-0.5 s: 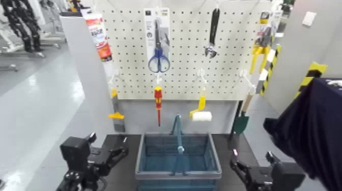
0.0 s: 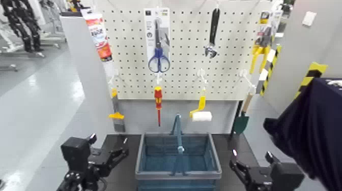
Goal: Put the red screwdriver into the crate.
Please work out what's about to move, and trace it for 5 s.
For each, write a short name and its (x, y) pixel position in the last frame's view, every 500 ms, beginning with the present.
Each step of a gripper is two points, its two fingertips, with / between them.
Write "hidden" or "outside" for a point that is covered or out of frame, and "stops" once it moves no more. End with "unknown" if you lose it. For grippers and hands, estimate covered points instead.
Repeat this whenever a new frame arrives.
robot's left gripper: (96, 137)/(127, 142) (103, 130)/(132, 136) (113, 119)/(138, 127) (120, 109)/(143, 117) (130, 98)/(151, 106) (141, 94)/(160, 103) (145, 94)/(162, 104) (149, 91)/(165, 100) (158, 95)/(165, 99) stops
robot's right gripper: (233, 155)/(267, 155) (232, 156)/(266, 156) (231, 156)/(264, 156) (230, 156)/(263, 156) (229, 155)/(262, 155) (227, 153)/(260, 153) (226, 152)/(259, 152) stops

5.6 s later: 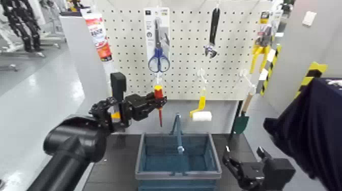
red and yellow screwdriver: (159, 105) (157, 111) (158, 124) (162, 137) (163, 145) (163, 151) (161, 157) (159, 161) stops
robot's left gripper: (161, 96)/(165, 98) (158, 102)/(163, 104) (159, 115)/(163, 116) (162, 128)/(166, 129) (165, 136)/(169, 137) (162, 140)/(170, 142) (147, 136)/(165, 140) (136, 123)/(158, 130) (125, 121)/(150, 128) (116, 135)/(145, 140) (108, 148)/(139, 152)

